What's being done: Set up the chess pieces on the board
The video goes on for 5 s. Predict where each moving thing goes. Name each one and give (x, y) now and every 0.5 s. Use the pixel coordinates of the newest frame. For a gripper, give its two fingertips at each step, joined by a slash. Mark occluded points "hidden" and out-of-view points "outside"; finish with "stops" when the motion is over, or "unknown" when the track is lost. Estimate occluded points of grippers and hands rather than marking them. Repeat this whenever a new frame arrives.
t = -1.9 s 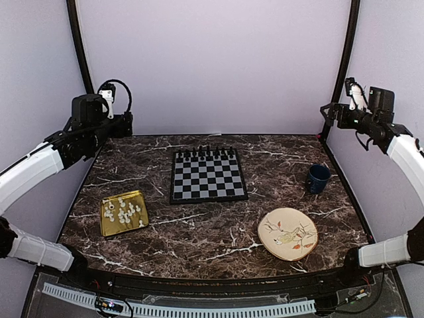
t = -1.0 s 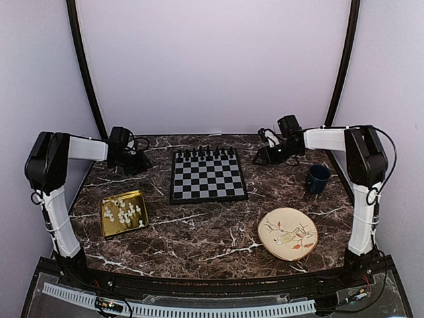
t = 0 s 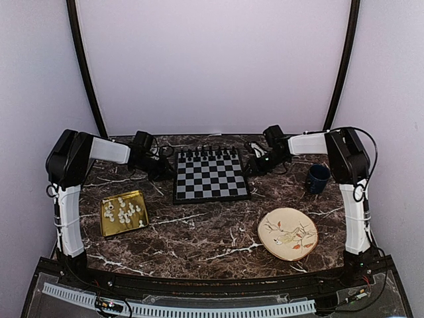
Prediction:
chessboard with black pieces: (211, 176) (214, 185) (212, 194) (210, 200) stops
robot's left gripper: (175, 177)/(178, 175) (178, 189)/(180, 188) (171, 200)/(173, 199) (172, 200)/(174, 200) (170, 202)/(174, 201) (161, 177)/(174, 177) (129, 142)/(155, 148) (109, 152)/(119, 152) (115, 182)/(124, 182) (115, 198)/(123, 198) (116, 200)/(124, 200)
robot's right gripper: (242, 176)/(246, 176) (250, 186)/(252, 186) (249, 203)/(251, 202) (251, 216)/(253, 215) (251, 220)/(252, 219) (259, 189)/(261, 187) (291, 137)/(297, 134) (301, 153)/(308, 149) (298, 157)/(305, 153) stops

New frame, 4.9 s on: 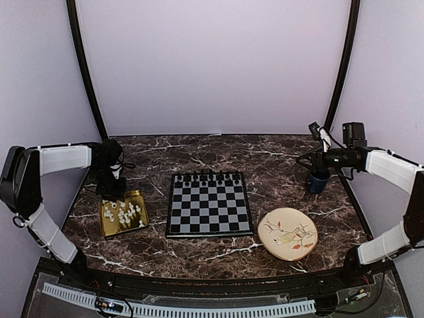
tall white chess piece: (122, 203) (122, 203) (143, 198) (164, 193) (185, 206) (203, 222) (203, 225) (203, 226) (203, 227) hidden (203, 227)
robot's left gripper: (116, 200)/(124, 200) (118, 199)/(122, 199) (118, 192)/(120, 192) (156, 184)/(159, 185) (199, 200)/(201, 202) (203, 219)/(204, 222) (203, 221)/(204, 224) (204, 222)/(205, 225) (203, 221)/(206, 227) (200, 202)/(209, 221) (130, 159)/(155, 170)

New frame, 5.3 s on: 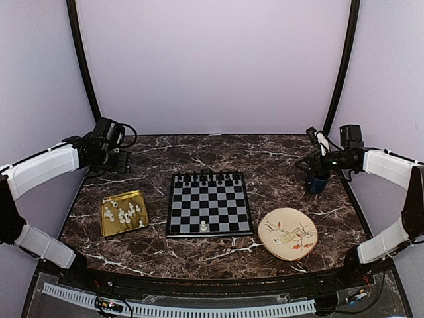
white pawn: (131, 205) (131, 205) (131, 205) (131, 203) (131, 201) (144, 191) (174, 196) (178, 213) hidden hidden hidden
robot's left gripper: (108, 162)/(129, 164) (123, 188)/(130, 188) (125, 201)/(132, 201) (129, 204)/(134, 205) (129, 205)/(131, 205) (139, 187)/(141, 187) (175, 196)/(176, 197) (177, 214)/(178, 216) (175, 219)/(176, 220) stops

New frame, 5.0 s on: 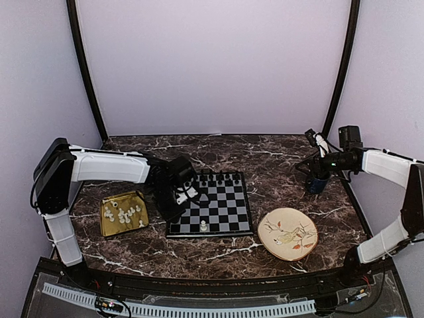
white pawn: (138, 209) (138, 209) (138, 209) (138, 209) (138, 209) (138, 209) (138, 209) (141, 203) (159, 193) (187, 206) (187, 215)
robot's left gripper: (174, 218)/(177, 222) (173, 218)/(177, 222) (169, 188)/(176, 194) (132, 184)/(140, 186) (135, 201)/(141, 202) (134, 204)/(140, 206) (135, 207)/(139, 208) (137, 207)/(139, 208) (163, 188)/(165, 189) (185, 206)/(187, 207) (189, 215)/(190, 216)

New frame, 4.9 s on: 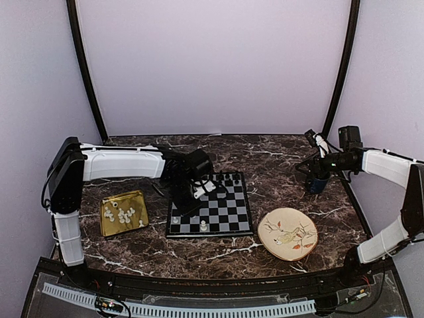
robot's left gripper: (191, 213)/(192, 215) (184, 215)/(185, 216) (184, 216)/(185, 217) (183, 218)/(184, 219) (182, 217)/(185, 222) (174, 188)/(180, 193) (132, 191)/(138, 193) (130, 199)/(138, 201) (129, 207)/(135, 209) stops

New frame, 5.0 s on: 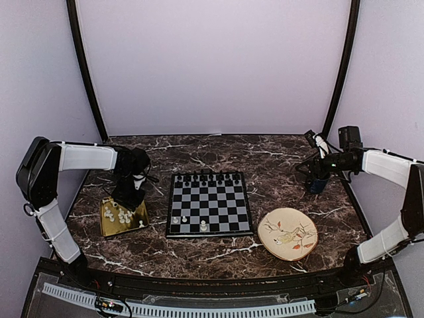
white pawn: (132, 211) (151, 192) (182, 205) (197, 211) hidden hidden hidden hidden (194, 219) stops
robot's left gripper: (132, 209)/(134, 210) (148, 193)/(149, 193) (193, 204)/(195, 206) (196, 213)/(197, 214) (193, 217)/(195, 218) (194, 217)/(195, 220) (193, 217)/(195, 221) (192, 213)/(196, 218) (153, 180)/(160, 183) (112, 193)/(120, 194) (105, 203)/(115, 202)

